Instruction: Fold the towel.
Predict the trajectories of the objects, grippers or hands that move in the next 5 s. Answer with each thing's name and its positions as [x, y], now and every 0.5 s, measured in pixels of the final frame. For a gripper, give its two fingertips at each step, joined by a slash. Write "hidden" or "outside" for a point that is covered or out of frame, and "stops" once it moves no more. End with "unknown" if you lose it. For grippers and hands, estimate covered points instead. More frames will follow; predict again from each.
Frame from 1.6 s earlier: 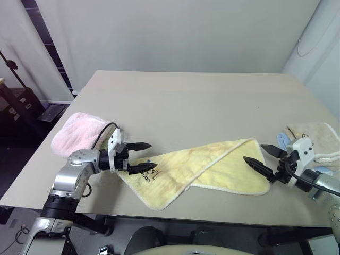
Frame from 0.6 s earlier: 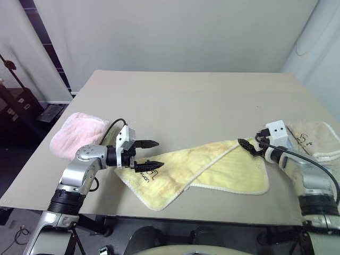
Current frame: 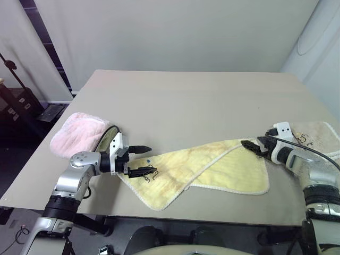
yellow towel: [194, 170] [193, 170] [192, 169] [195, 158] [198, 140] [202, 122] [202, 123] [203, 124] [202, 124] [202, 124] [198, 126]
left gripper: [152, 149]/[157, 169] [152, 148]/[157, 168] [152, 147]/[158, 167] [160, 149]/[165, 170] [174, 152]/[176, 174] [187, 154]/[188, 178] [189, 164]/[190, 186] [189, 165]/[192, 186] [188, 162]/[189, 175] [183, 165]/[185, 169] [162, 123]/[162, 124]
right gripper: [241, 141]/[257, 137] [242, 141]/[252, 138] [243, 140]/[247, 139] [243, 122]/[245, 120] [241, 92]/[244, 90] [240, 63]/[242, 61] [240, 65]/[242, 64] [242, 70]/[244, 68] [244, 70]/[246, 69] [246, 73]/[249, 71] [248, 76]/[250, 75]

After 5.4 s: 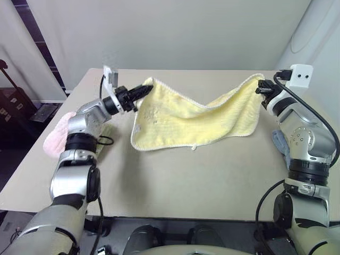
yellow towel: [195, 121] [205, 81] [208, 104] [200, 146] [202, 147] [198, 107] [203, 94] [205, 138] [195, 158] [194, 164] [192, 169]
left gripper: [152, 85]/[153, 87] [140, 52]/[142, 54] [143, 73]/[144, 75] [130, 119]/[130, 121] [127, 115]/[127, 117] [134, 66]/[135, 68] [142, 60]/[143, 62] [140, 112]/[140, 114] [121, 139]/[121, 141] [127, 142]/[127, 145] [132, 146]/[132, 148]
right gripper: [258, 82]/[260, 80] [275, 59]/[277, 57] [279, 95]/[282, 92] [270, 152]/[272, 151] [275, 148]/[277, 147] [270, 94]/[271, 92] [271, 90]/[273, 88] [273, 136]/[275, 135] [267, 164]/[268, 163] [260, 169]/[261, 167] [252, 174]/[254, 172]

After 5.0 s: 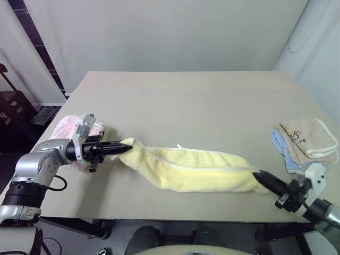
yellow towel: [192, 169] [190, 164] [185, 163] [178, 165] [180, 162] [180, 160] stops
left gripper: [132, 146]/[132, 148] [135, 133]/[135, 135] [123, 140]/[123, 142] [108, 158]/[108, 160] [111, 154]/[111, 156] [114, 149]/[114, 151] [114, 144]/[116, 147] [112, 138]/[118, 145] [115, 136]/[118, 142] [121, 140]/[124, 148] [123, 140]/[127, 147]
right gripper: [252, 174]/[254, 172] [246, 158]/[248, 157] [241, 152]/[243, 151] [238, 151]/[240, 150] [237, 146]/[239, 145] [234, 143]/[237, 142] [231, 143]/[236, 141] [232, 143]/[247, 142] [246, 155]/[251, 163] [236, 169]/[242, 180] [232, 157]/[240, 171]

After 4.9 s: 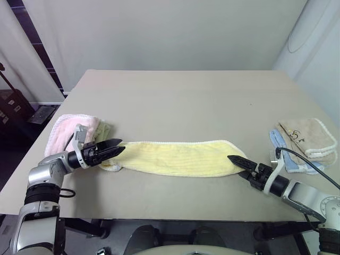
yellow towel: [176, 158] [194, 158] [220, 160] [233, 164] [223, 167] [219, 168] stops
left gripper: [123, 140]/[126, 147] [125, 140]/[129, 148] [129, 135]/[133, 144] [133, 137]/[136, 144] [150, 139]/[151, 151] [160, 154]/[164, 166] [142, 157]/[147, 167] [155, 151]/[159, 160] [150, 158]/[151, 170] [167, 159]/[171, 171] [161, 157]/[166, 168]
right gripper: [227, 156]/[237, 173] [249, 158]/[252, 163] [276, 159]/[277, 162] [292, 164]/[293, 166] [277, 158]/[278, 160] [266, 157]/[267, 159] [267, 159]/[268, 162] [268, 158]/[269, 161] [265, 157]/[267, 159] stops

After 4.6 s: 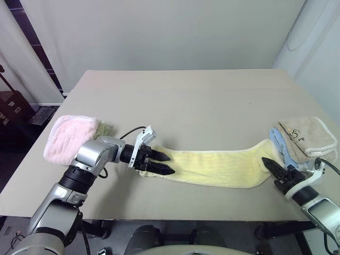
yellow towel: [218, 168] [218, 168] [218, 167] [219, 166] [203, 165] [193, 165] stops
left gripper: [171, 159]/[175, 172] [159, 156]/[164, 168] [147, 153]/[152, 164] [121, 149]/[124, 159] [137, 143]/[140, 154] [140, 143]/[142, 154] [147, 130]/[148, 141] [184, 115]/[185, 129] [213, 149]/[215, 169] [211, 162]/[213, 181] [210, 157]/[211, 169]
right gripper: [261, 157]/[263, 160] [264, 157]/[266, 160] [267, 157]/[268, 159] [266, 151]/[268, 154] [235, 152]/[236, 154] [209, 169]/[210, 172] [201, 174]/[204, 177] [224, 148]/[234, 144] [220, 151]/[223, 149] [213, 158]/[216, 156] [215, 156]/[217, 155]

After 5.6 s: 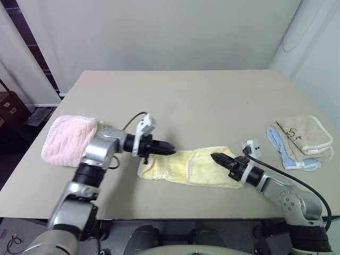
yellow towel: [192, 167] [192, 167] [195, 167] [197, 168] [197, 168] [198, 167] [202, 163] [212, 165] [218, 167] stops
left gripper: [175, 148]/[176, 152] [139, 156]/[141, 158] [146, 162]/[147, 164] [152, 164]/[153, 166] [153, 166]/[154, 168] [155, 163]/[156, 165] [164, 146]/[164, 148] [197, 154]/[197, 155] [227, 168]/[227, 170] [239, 165]/[240, 167] [245, 154]/[246, 156]
right gripper: [210, 155]/[212, 153] [200, 150]/[201, 149] [201, 151]/[202, 149] [203, 151]/[205, 150] [205, 151]/[207, 150] [211, 150]/[213, 149] [229, 149]/[231, 148] [245, 157]/[247, 155] [256, 160]/[258, 158] [261, 155]/[263, 154] [264, 146]/[266, 145]

